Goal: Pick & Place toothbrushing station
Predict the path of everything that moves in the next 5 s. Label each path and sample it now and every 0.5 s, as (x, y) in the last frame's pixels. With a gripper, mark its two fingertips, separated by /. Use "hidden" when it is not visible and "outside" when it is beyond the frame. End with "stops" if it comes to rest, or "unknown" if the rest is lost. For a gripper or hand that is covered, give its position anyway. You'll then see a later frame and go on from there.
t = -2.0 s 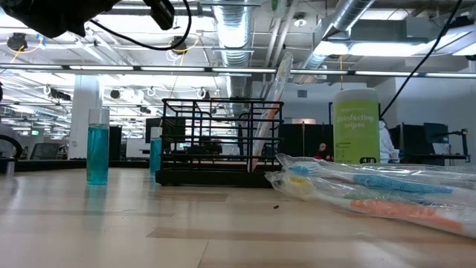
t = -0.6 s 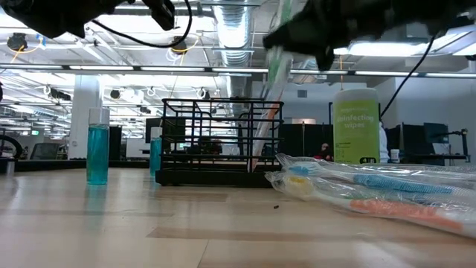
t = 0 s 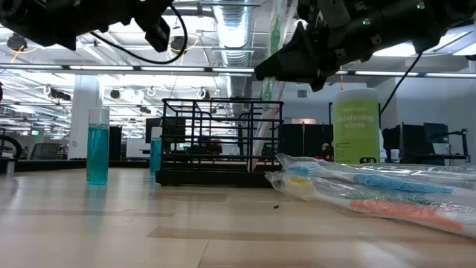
green toothbrush in clear wrapper: (274, 44) (271, 59) (272, 75) (273, 90) stops
robot's right gripper: (255, 73)/(255, 74) (251, 91)/(252, 93) (250, 89)/(252, 93) (254, 58)/(257, 67) (269, 12)/(270, 21) (295, 37)/(296, 42) (300, 65)/(302, 68) (315, 116)/(316, 116) (345, 156)/(343, 154) (353, 175)/(349, 171) (349, 173)/(344, 168)

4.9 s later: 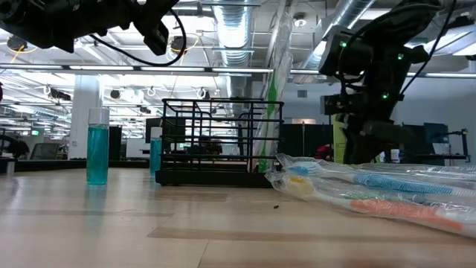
green toothbrush in clear wrapper: (273, 92) (273, 92) (273, 92) (273, 92) (273, 92) (273, 92) (273, 92) (273, 92) (273, 92) (264, 92) (260, 93)
purple toothbrush in clear wrapper: hidden hidden hidden hidden (326, 123) (308, 85) (284, 53) (266, 32) (252, 33) (236, 36) (221, 19)
robot's left gripper: outside outside outside outside outside (192, 3)/outside (195, 15)/(193, 4) (196, 15)/(194, 5) (196, 14)/(193, 2) (194, 8)/outside (195, 10)/outside
robot's right gripper: (348, 173)/(344, 169) (345, 175)/(340, 171) (342, 181)/(340, 179) (343, 172)/(343, 172) (326, 133)/(326, 133) (305, 79)/(305, 79) (281, 49)/(281, 49) outside (240, 8)/(240, 8) (243, 34)/(243, 34) (234, 18)/(234, 18)

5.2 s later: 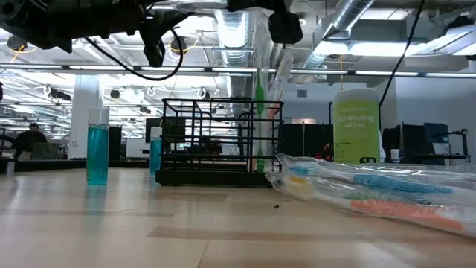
purple toothbrush in clear wrapper: (217, 7) (217, 6) (217, 6) (216, 5) (218, 7) (222, 11) (217, 6) (205, 12) (201, 26) (203, 38) (208, 57)
robot's left gripper: (195, 10)/outside outside (229, 8)/outside (227, 6)/outside (226, 7)/outside (225, 6)/(225, 5) outside (201, 8)/(201, 8) (188, 20)/(188, 20) (197, 35)/(197, 35) (204, 55)/(204, 55)
robot's right gripper: (231, 9)/(231, 9) (229, 6)/(229, 6) (230, 5)/(230, 5) (230, 6)/(230, 6) (230, 7)/(230, 7) (231, 11)/(229, 7) (237, 5)/outside outside outside outside outside

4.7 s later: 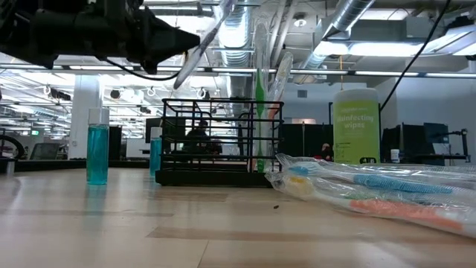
purple toothbrush in clear wrapper: (205, 43) (210, 66) (209, 80) (201, 95) (195, 107) stops
robot's left gripper: (200, 41)/(200, 41) (205, 65)/(205, 65) (205, 77)/(205, 77) (204, 82)/(204, 81) (204, 83)/(205, 79) (208, 76)/(210, 69) (212, 81)/(212, 69) (214, 98)/(215, 85) (219, 91)/(220, 78) (217, 86)/(219, 73) (213, 105)/(216, 93)

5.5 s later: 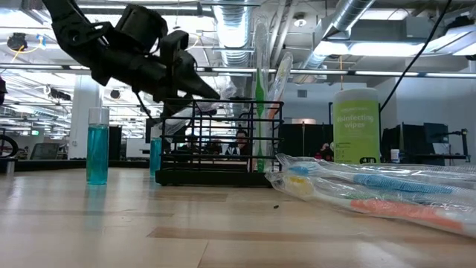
purple toothbrush in clear wrapper: (194, 109) (196, 108) (197, 100) (199, 94) (200, 88) (199, 81) (188, 81) (182, 89) (184, 97) (186, 109) (186, 117)
robot's left gripper: (216, 111)/(219, 98) (224, 98)/(225, 94) (225, 82)/(225, 81) (224, 66)/(224, 65) (224, 63)/(224, 63) (223, 51)/(223, 51) (205, 50)/(205, 49) (196, 57)/(195, 56) (197, 68)/(196, 67) (199, 76)/(199, 75) (198, 69)/(199, 65)

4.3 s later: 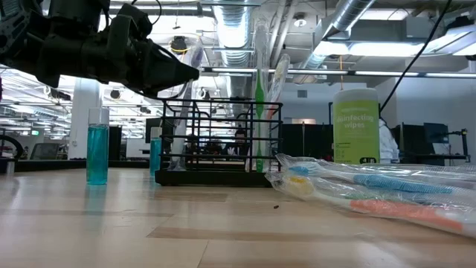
purple toothbrush in clear wrapper: (186, 106) (186, 114) (186, 122) stops
robot's left gripper: (199, 75)/(199, 74) (198, 78)/(199, 75) (186, 81)/(188, 77) (171, 106)/(174, 101) (169, 119)/(172, 116) (166, 125)/(169, 123) (167, 126)/(170, 124) (168, 122)/(171, 120) (166, 125)/(170, 123) (165, 127)/(169, 125) (168, 119)/(171, 118)

